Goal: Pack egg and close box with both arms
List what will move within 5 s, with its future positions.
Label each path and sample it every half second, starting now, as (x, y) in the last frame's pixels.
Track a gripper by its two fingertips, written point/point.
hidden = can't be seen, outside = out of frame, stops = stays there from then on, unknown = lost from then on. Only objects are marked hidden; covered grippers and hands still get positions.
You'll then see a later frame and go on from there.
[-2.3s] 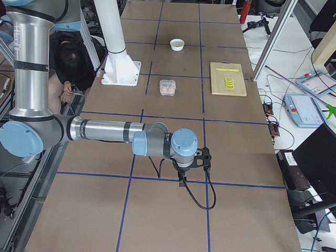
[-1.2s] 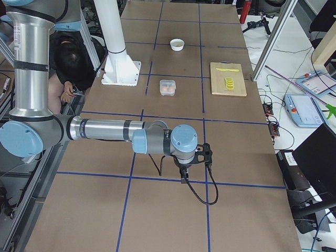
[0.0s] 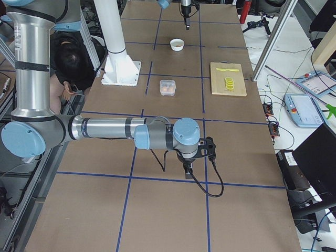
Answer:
robot's left gripper: (184, 27)/(186, 32) (178, 34)/(180, 39) (176, 39)/(178, 44) (177, 40)/(179, 45) (177, 42)/(178, 47) stops

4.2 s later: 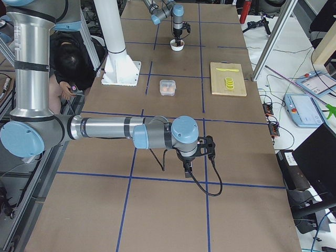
brown egg: (178, 45) (178, 45) (178, 45) (178, 45) (178, 45) (178, 45) (180, 44) (182, 42) (185, 41) (181, 57) (176, 73)
robot's left gripper: (175, 45)/(177, 49) (176, 44)/(177, 49) (176, 44)/(177, 49) (176, 45)/(177, 49) (177, 45)/(178, 49) (177, 45)/(178, 48) (177, 43)/(178, 47) (177, 37)/(178, 40) (183, 42)/(183, 44) (179, 59)/(179, 59) (175, 75)/(175, 77)

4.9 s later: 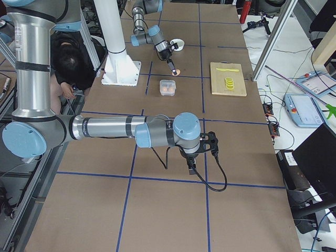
brown egg: (177, 72) (174, 77) (172, 83) hidden hidden hidden hidden hidden hidden (171, 86) (171, 86)
robot's left gripper: (176, 73)/(176, 74) (174, 80)/(174, 82) (172, 82)/(172, 83) (172, 78)/(172, 80) (181, 65)/(180, 68) (193, 41)/(192, 46) (204, 13)/(203, 21) (208, 2)/(206, 10) outside/(208, 8) (205, 3)/(203, 11) (200, 4)/(197, 11)
robot's right gripper: (189, 151)/(192, 170) (189, 150)/(192, 169) (189, 149)/(192, 168) (190, 148)/(193, 167) (192, 125)/(193, 142) (187, 108)/(185, 122) (173, 102)/(172, 105) (166, 90)/(166, 90) (168, 74)/(168, 74) (172, 56)/(172, 61) (185, 49)/(183, 61)

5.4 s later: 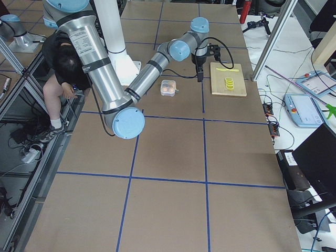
robot's left gripper: outside/(198, 3) outside outside outside stops
robot's right gripper: (196, 67)/(198, 79) (199, 110)/(206, 123) (191, 141)/(195, 158) (185, 158)/(185, 176) (184, 159)/(183, 178) (182, 166)/(182, 185) (185, 173)/(185, 192) (185, 175)/(184, 194) (185, 175)/(184, 194) (185, 172)/(184, 192) (184, 170)/(184, 189)

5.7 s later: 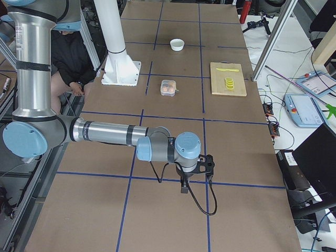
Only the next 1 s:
robot's right gripper: (185, 169)/(184, 188) (187, 166)/(187, 185) (187, 164)/(188, 182)

